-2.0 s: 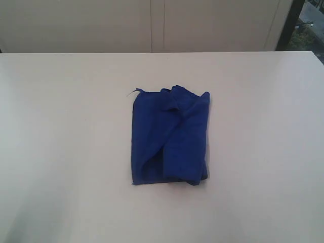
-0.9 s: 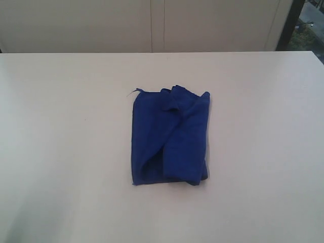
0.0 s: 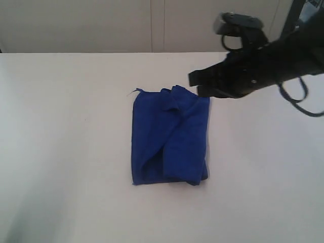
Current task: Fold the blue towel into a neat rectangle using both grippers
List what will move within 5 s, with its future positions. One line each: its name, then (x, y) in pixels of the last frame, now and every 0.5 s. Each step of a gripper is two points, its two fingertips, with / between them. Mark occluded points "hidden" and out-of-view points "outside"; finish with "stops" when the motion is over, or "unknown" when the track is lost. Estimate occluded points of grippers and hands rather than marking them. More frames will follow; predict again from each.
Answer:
robot's left gripper: outside outside outside outside outside outside outside outside outside (4, 116)/(6, 116) (109, 87)/(110, 87)
robot's right gripper: (197, 93)/(197, 93) (164, 90)/(164, 90) (154, 99)/(165, 97) (153, 106)/(164, 104) (161, 100)/(161, 100) (214, 88)/(215, 88) (211, 87)/(212, 87) (209, 89)/(210, 89) (210, 91)/(210, 91) (209, 82)/(210, 82) (223, 77)/(224, 77)

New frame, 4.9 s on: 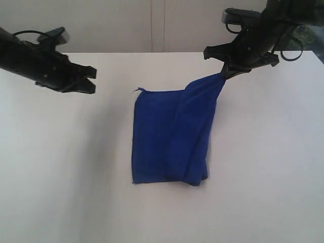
blue towel: (174, 132) (174, 132) (174, 132) (174, 132) (171, 134) (164, 141) (157, 148) (158, 163) (160, 164) (158, 145) (159, 145)
robot's left gripper: (94, 91)/(95, 90) (141, 85)/(147, 85) (138, 91)/(150, 91) (140, 94)/(151, 94) (145, 94)/(147, 94) (99, 70)/(101, 71) (29, 72)/(31, 73) outside (36, 93)/(39, 94) (38, 88)/(41, 88) (44, 90)/(46, 91)
robot's right gripper: (223, 77)/(224, 77) (224, 77)/(224, 77) (224, 77)/(224, 77) (224, 77)/(224, 77) (224, 77)/(224, 77) (244, 51)/(244, 51) (286, 72)/(286, 72) outside (275, 83)/(276, 83) (277, 84)/(278, 84) (278, 86)/(279, 86)

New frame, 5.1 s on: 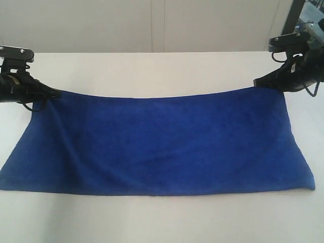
blue towel: (159, 145) (158, 147) (158, 148) (158, 148) (158, 148) (157, 148) (155, 149) stops
robot's left gripper: (44, 90)/(46, 91) (33, 89)/(57, 90) (16, 95)/(30, 96) (21, 144)/(23, 144) (25, 164)/(27, 164) (24, 167)/(26, 167) (15, 175)/(17, 175) (14, 175)/(16, 175) (14, 166)/(16, 166) outside outside
robot's right gripper: (279, 86)/(279, 86) (268, 85)/(292, 82) (310, 98)/(318, 97) (305, 151)/(305, 151) (300, 180)/(300, 180) (303, 188)/(303, 188) (304, 188)/(304, 188) (309, 190)/(309, 190) (307, 162)/(307, 162) (300, 130)/(300, 130) (280, 135)/(295, 135)

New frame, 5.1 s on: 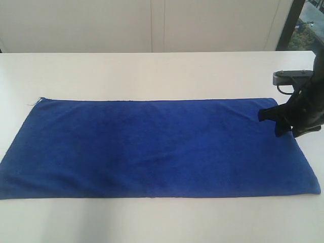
blue towel: (155, 150) (155, 150) (155, 150) (155, 150) (155, 150) (161, 149) (193, 146) (182, 141) (159, 142) (137, 148) (136, 148)
robot's right gripper: (278, 136)/(295, 136) (283, 140)/(302, 139) (281, 140)/(300, 139) (284, 136)/(302, 138) (276, 139)/(294, 142) (283, 139)/(284, 139) outside (291, 64)/(291, 64) (191, 55)/(191, 55) (85, 116)/(86, 115) (78, 120)/(79, 120)

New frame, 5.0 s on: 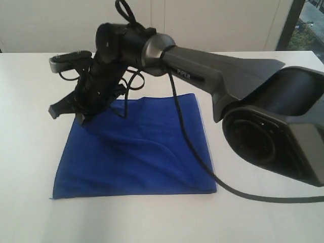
blue towel: (136, 148) (130, 149) (130, 149) (130, 149) (130, 150) (132, 149) (144, 147) (150, 154) (161, 161) stops
robot's right gripper: (78, 120)/(79, 120) (67, 140)/(68, 140) (56, 115)/(78, 108) (152, 89)/(153, 89) (177, 101)/(177, 100) (191, 105)/(191, 105) (210, 115)/(210, 115) (230, 139)/(231, 139) (247, 161)/(247, 161) (193, 88)/(193, 88) (169, 96)/(169, 96)

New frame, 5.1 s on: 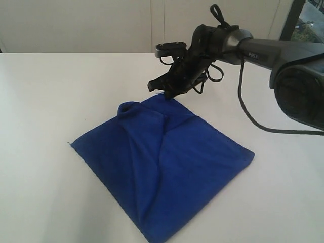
blue towel: (161, 161) (175, 146) (188, 132) (192, 130) (194, 129) (192, 130) (178, 135) (166, 139) (157, 143) (152, 144) (148, 146)
robot's right gripper: (166, 97)/(166, 97) (173, 98)/(173, 98) (221, 91)/(221, 91) (233, 77)/(233, 77) (167, 93)/(167, 93) (144, 125)/(145, 125) (117, 139)/(117, 139) (101, 121)/(101, 121) (101, 177)/(101, 177) (95, 189)/(95, 189) (79, 184)/(79, 184)

